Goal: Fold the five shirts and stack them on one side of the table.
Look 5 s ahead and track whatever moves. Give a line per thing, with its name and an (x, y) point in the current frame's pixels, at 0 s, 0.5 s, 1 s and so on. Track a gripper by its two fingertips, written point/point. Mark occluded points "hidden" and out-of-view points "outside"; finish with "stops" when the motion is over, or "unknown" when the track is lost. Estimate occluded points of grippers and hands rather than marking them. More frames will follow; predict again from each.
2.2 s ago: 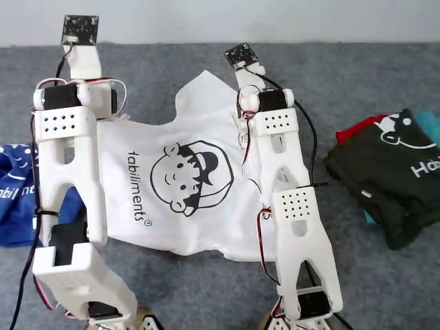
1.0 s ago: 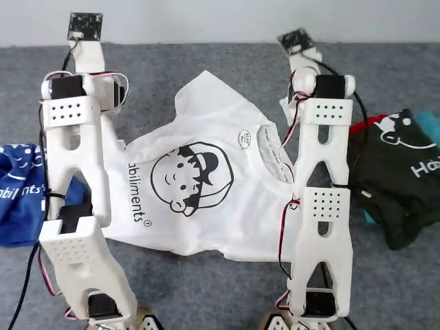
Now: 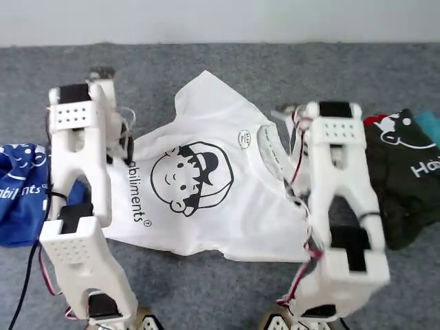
white T-shirt with cartoon boy print: (198, 179) (198, 179) (198, 178) (198, 172) stops
left gripper: (107, 166)/(128, 167) (113, 187)/(132, 189) (118, 208)/(136, 210) (119, 203)/(136, 205) (117, 199)/(133, 201) (117, 199)/(133, 201) (117, 199)/(133, 201) (118, 202)/(134, 203) (115, 189)/(131, 190) (114, 188)/(131, 190) (116, 202)/(133, 206)
right gripper: (294, 192)/(311, 188) (289, 223)/(307, 219) (284, 253)/(302, 249) (285, 201)/(303, 198) (284, 188)/(300, 185) (286, 220)/(302, 217) (285, 232)/(296, 230) (289, 225)/(295, 222) (290, 226)/(295, 223) (290, 230)/(295, 227) (289, 230)/(295, 227)

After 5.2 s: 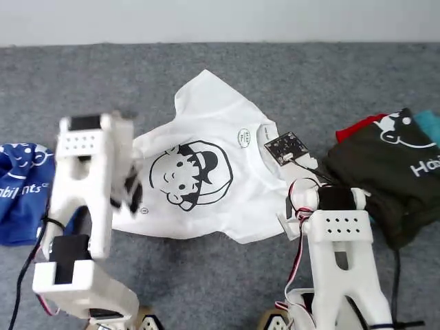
white T-shirt with cartoon boy print: (198, 172) (199, 170) (207, 153) (207, 151) (207, 150) (205, 153) (203, 155) (203, 155) stops
left gripper: (117, 208)/(134, 212) (127, 216)/(142, 221) (134, 170)/(148, 172) (134, 156)/(148, 159) (132, 152)/(146, 154) (118, 148)/(133, 150) (105, 155)/(122, 156) (103, 189)/(119, 190) (113, 167)/(129, 168) (122, 173)/(134, 175) (126, 178)/(133, 179)

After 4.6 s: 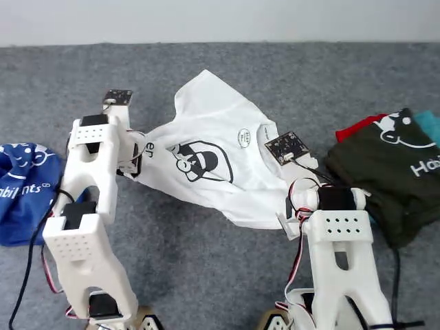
white T-shirt with cartoon boy print: (206, 155) (206, 156) (210, 150) (217, 152) (230, 165) (222, 176) (208, 187) (195, 197) (192, 199) stops
left gripper: (123, 175)/(134, 177) (126, 178)/(133, 179) (116, 169)/(122, 170) (105, 168)/(111, 169) (91, 178)/(98, 179) (85, 187)/(91, 188) (80, 196)/(85, 197) (75, 205)/(80, 206) (76, 208)/(81, 209) stops
right gripper: (289, 230)/(294, 227) (289, 230)/(294, 227) (314, 200)/(320, 197) (339, 187)/(346, 184) (362, 200)/(371, 199) (322, 215)/(332, 210) (265, 230)/(277, 220) (209, 245)/(221, 230) (154, 265)/(164, 248) (122, 283)/(130, 264) (131, 287)/(138, 271)

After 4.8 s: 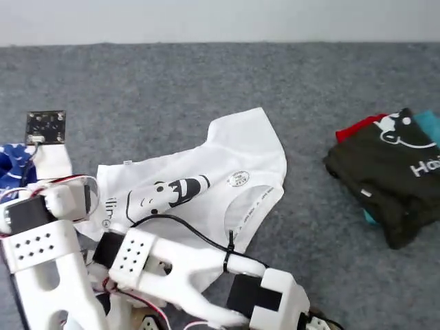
white T-shirt with cartoon boy print: (191, 201) (192, 200) (192, 198) (193, 196) (194, 193) (196, 187) (198, 180) (200, 182) (204, 192) (204, 198) (201, 199)
left gripper: (77, 208)/(82, 208) (77, 208)/(82, 208) (76, 208)/(82, 208) (76, 208)/(82, 208) (76, 208)/(82, 208) (77, 209)/(82, 209) (76, 196)/(82, 196) (79, 189)/(85, 190) (85, 194)/(91, 195) (93, 203)/(99, 204) (99, 213)/(104, 214)
right gripper: (124, 289)/(131, 271) (143, 285)/(149, 272) (162, 282)/(167, 274) (185, 272)/(189, 267) (212, 253)/(217, 248) (247, 224)/(252, 220) (277, 193)/(283, 188) (292, 181)/(300, 174) (296, 185)/(306, 177) (266, 215)/(277, 204) (222, 268)/(234, 253)

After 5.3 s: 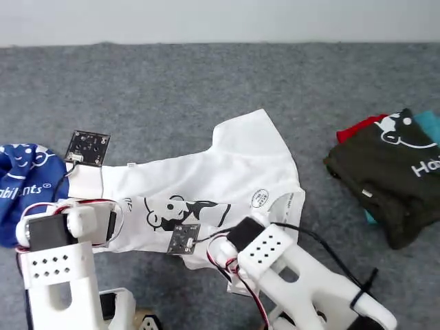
white T-shirt with cartoon boy print: (201, 199) (201, 199) (201, 199) (201, 198) (204, 195) (209, 185) (211, 186) (212, 192) (209, 192) (207, 190) (207, 188)
left gripper: (99, 213)/(104, 214) (99, 213)/(104, 214) (99, 213)/(104, 214) (99, 213)/(104, 214) (94, 205)/(99, 207) (93, 204)/(98, 205) (87, 199)/(93, 201) (85, 195)/(90, 197) (92, 196)/(97, 197) (96, 192)/(102, 193) (98, 185)/(104, 186)
right gripper: (230, 283)/(240, 268) (232, 279)/(240, 268) (234, 275)/(240, 267) (234, 265)/(239, 260) (279, 227)/(284, 222) (318, 184)/(326, 180) (321, 173)/(328, 169) (307, 162)/(313, 158) (283, 151)/(289, 147) (269, 140)/(274, 137) (262, 129)/(267, 126)

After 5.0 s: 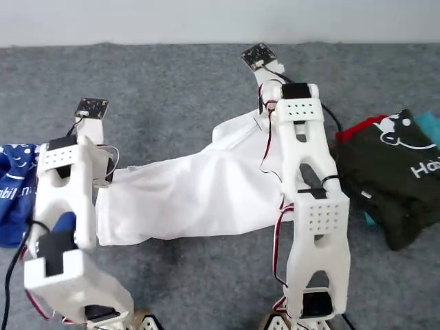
left gripper: (98, 185)/(104, 186) (89, 173)/(107, 172) (80, 165)/(110, 163) (74, 174)/(107, 173) (71, 177)/(107, 177) (71, 177)/(107, 177) (76, 189)/(112, 188) (86, 208)/(121, 206) (95, 227)/(130, 224) (101, 237)/(132, 235) (100, 237)/(129, 236)
right gripper: (262, 129)/(267, 126) (264, 122)/(275, 117) (268, 127)/(283, 121) (282, 178)/(291, 175) (299, 202)/(305, 201) (316, 206)/(322, 207) (318, 208)/(325, 209) (310, 208)/(317, 208) (305, 212)/(312, 211) (307, 224)/(315, 222) (307, 224)/(315, 222)

